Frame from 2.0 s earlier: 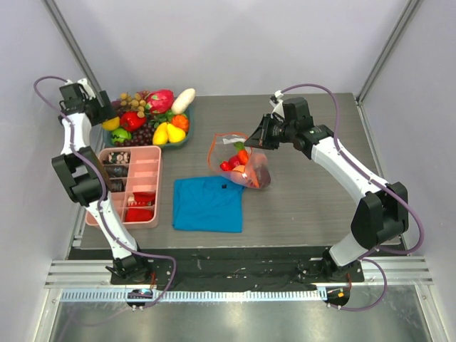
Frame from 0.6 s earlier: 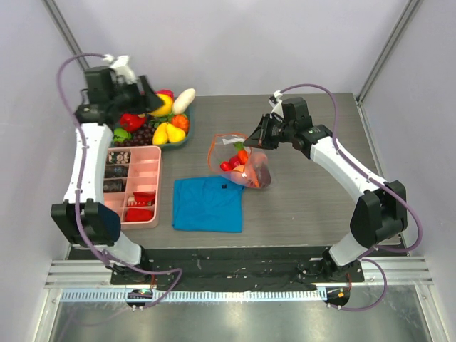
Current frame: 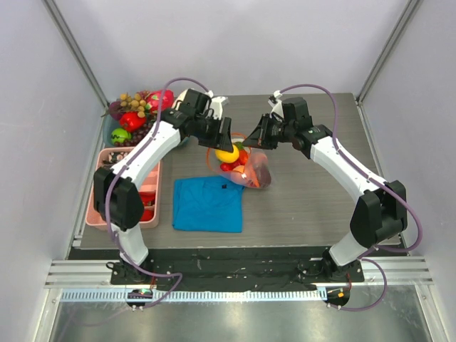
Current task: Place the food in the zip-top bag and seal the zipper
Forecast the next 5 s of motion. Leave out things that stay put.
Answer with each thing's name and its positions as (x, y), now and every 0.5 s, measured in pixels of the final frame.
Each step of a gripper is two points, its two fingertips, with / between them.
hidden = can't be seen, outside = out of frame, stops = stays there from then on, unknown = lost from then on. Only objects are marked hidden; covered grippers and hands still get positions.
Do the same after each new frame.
clear zip-top bag with orange zipper: (240, 162) (242, 162) (242, 162) (242, 162) (242, 162) (242, 162) (242, 162) (240, 163) (237, 164) (240, 165) (243, 177)
yellow lemon: (227, 153) (224, 163) (224, 164) (224, 164) (224, 164) (224, 165) (224, 165) (222, 168) (218, 172) (221, 172) (228, 181)
yellow pear: hidden (175, 133) (175, 133) (175, 133) (177, 123) (204, 133) (237, 156) (242, 159) (239, 161) (241, 162) (247, 169)
peach: (259, 160) (263, 159) (264, 158) (264, 158) (264, 158) (264, 158) (264, 158) (260, 158) (253, 159) (255, 159) (257, 176)
red chili pepper: (230, 165) (237, 161) (238, 160) (238, 160) (238, 160) hidden hidden hidden (229, 162) (231, 162) (235, 182)
robot's left gripper: (220, 147)/(232, 150) (173, 116)/(194, 114) (159, 127)/(176, 122) (165, 127)/(176, 124) (167, 111)/(171, 110) (211, 128)/(215, 128) (230, 143)/(235, 141) (201, 141)/(215, 134) (206, 164)/(208, 182) (214, 182)/(212, 190) (238, 168)/(238, 168)

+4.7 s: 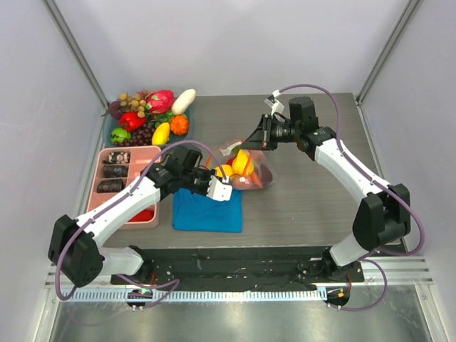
clear zip-top bag with orange zipper: (241, 166) (245, 185) (246, 196) (245, 198) (243, 197) (242, 195) stops
yellow lemon: (223, 172) (232, 187) (234, 198) (231, 200) (229, 199) stops
yellow pear: (243, 163) (251, 174) (251, 184) (247, 185) stops
peach: (256, 160) (257, 188) (256, 204) (254, 205) (253, 205) (253, 204) stops
red chili pepper: (232, 163) (237, 195) (238, 213) (237, 215) (237, 214) (238, 214) (240, 213) stops
robot's left gripper: (218, 185)/(218, 185) (249, 170)/(249, 170) (238, 196)/(238, 196) (235, 190)/(235, 190) (234, 188)/(234, 188) (236, 187)/(236, 187) (236, 186)/(236, 187) (256, 159)/(259, 176) (271, 174)/(272, 183) (273, 178)/(274, 183) (263, 179)/(263, 181)
robot's right gripper: (241, 147)/(241, 147) (245, 151)/(245, 151) (235, 180)/(236, 180) (261, 154)/(274, 140) (278, 191)/(286, 171) (272, 190)/(277, 173) (272, 182)/(272, 182) stops

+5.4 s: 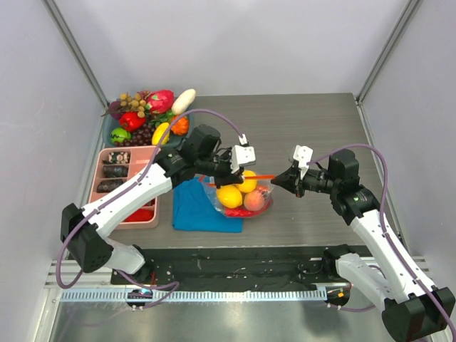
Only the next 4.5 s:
clear zip-top bag with orange zipper: (238, 194) (239, 193) (238, 192) (239, 195) (241, 195) (247, 179) (259, 154) (273, 162) (280, 175) (280, 174)
yellow lemon: (229, 196) (222, 191) (221, 191) (227, 197) (229, 197) (233, 173) (244, 152) (257, 170) (263, 188) (263, 188)
yellow pear: (246, 181) (241, 181) (241, 182) (244, 185) (246, 185) (252, 168) (264, 147) (278, 161) (283, 181) (283, 182)
peach: (254, 201) (251, 200) (253, 200) (259, 199) (262, 198) (263, 186) (274, 157) hidden (268, 152) (268, 152)
red chili pepper: (242, 212) (237, 209) (239, 208) (245, 211) (247, 211) (249, 194) (261, 167) hidden (274, 169) (274, 169)
robot's left gripper: (242, 179)/(242, 180) (217, 178)/(217, 180) (196, 180)/(196, 182) (187, 167)/(191, 185) (228, 170)/(233, 192) (241, 174)/(241, 174) (256, 126)/(256, 126) (275, 191)/(275, 191) (268, 182)/(277, 197) (179, 125)/(197, 128)
robot's right gripper: (272, 179)/(272, 179) (274, 177)/(274, 177) (276, 176)/(276, 176) (279, 174)/(279, 174) (279, 174)/(279, 174) (279, 176)/(283, 170) (280, 167)/(300, 153) (295, 154)/(320, 149) (299, 153)/(325, 152) (288, 155)/(312, 151)

